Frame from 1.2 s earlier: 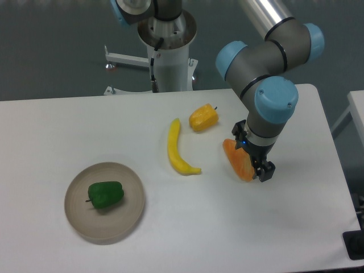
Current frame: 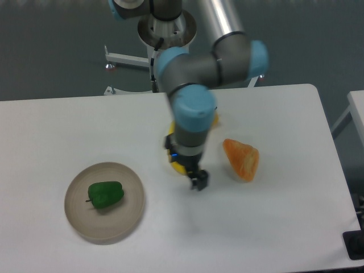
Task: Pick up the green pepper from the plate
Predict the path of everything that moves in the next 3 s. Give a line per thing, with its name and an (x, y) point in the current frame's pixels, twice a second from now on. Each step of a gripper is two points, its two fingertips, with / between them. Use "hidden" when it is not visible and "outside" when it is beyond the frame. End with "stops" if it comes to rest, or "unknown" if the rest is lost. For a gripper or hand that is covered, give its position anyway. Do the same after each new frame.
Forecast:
green pepper: (106, 195) (106, 195) (106, 195) (107, 194) (119, 190) (167, 177) (212, 162)
gripper: (194, 187)/(174, 162) (136, 191)/(118, 168) (116, 200)/(99, 178) (112, 203)/(101, 186) (113, 195)/(111, 191) (171, 180)/(167, 177) (216, 166)/(214, 164)

